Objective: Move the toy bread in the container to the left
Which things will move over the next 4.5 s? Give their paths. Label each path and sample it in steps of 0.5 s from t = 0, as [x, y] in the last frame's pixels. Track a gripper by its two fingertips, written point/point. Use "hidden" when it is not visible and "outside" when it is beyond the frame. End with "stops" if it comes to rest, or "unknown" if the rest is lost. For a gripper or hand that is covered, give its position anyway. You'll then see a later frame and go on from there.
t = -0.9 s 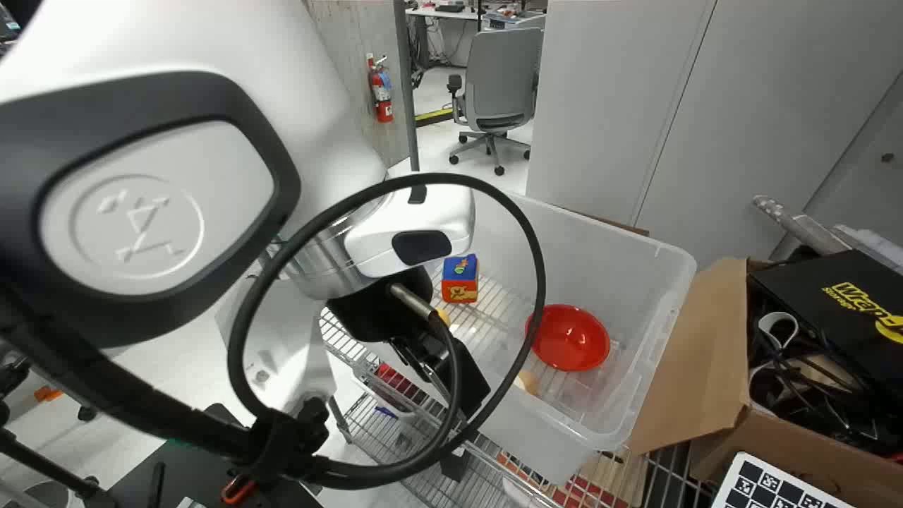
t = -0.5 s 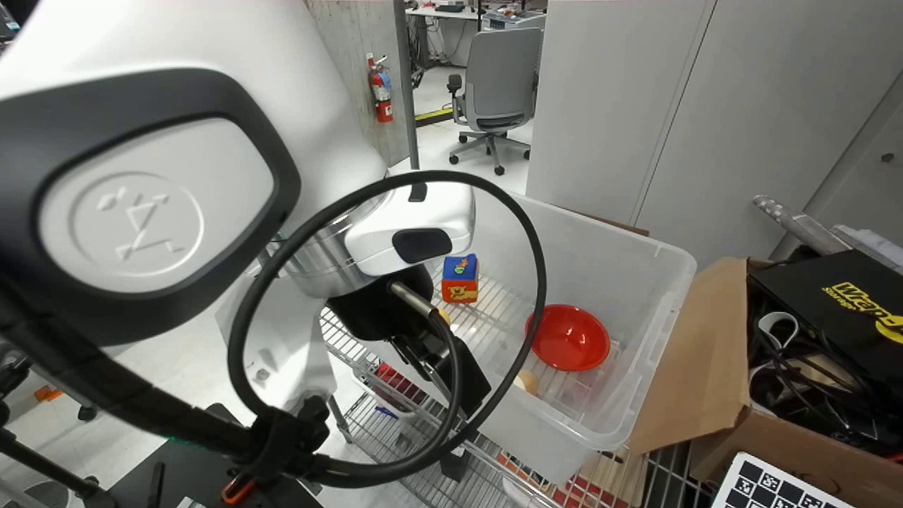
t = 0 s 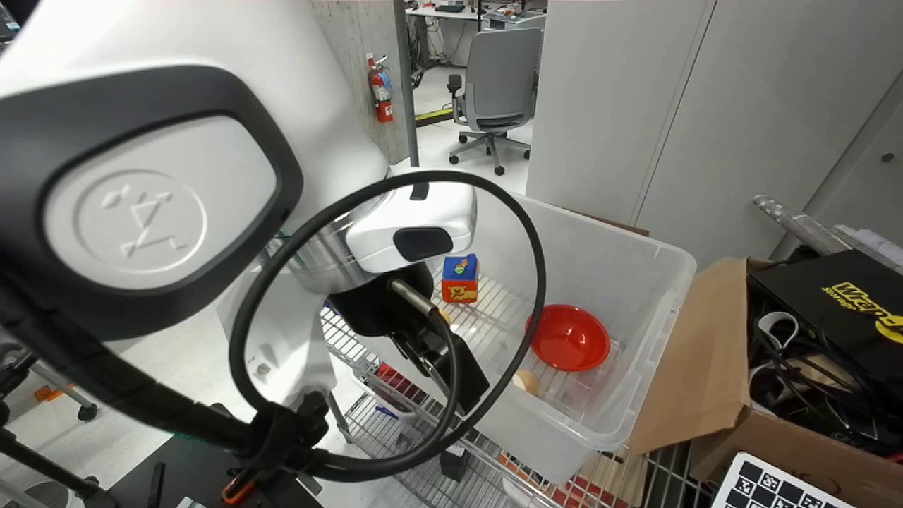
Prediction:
tan toy bread: [522, 385] [522, 385] [522, 385] [522, 385] [522, 385] [521, 387] [514, 384] [473, 343] [459, 334] [469, 348]
gripper: [471, 402]/[417, 354] [505, 328]/[458, 283] [560, 351]/[527, 304] [563, 391]/[535, 350] [530, 400]/[504, 365] [540, 403]/[524, 383] [527, 391]/[525, 389] [496, 341]/[494, 340] [481, 330]/[479, 329] [489, 347]/[486, 344]

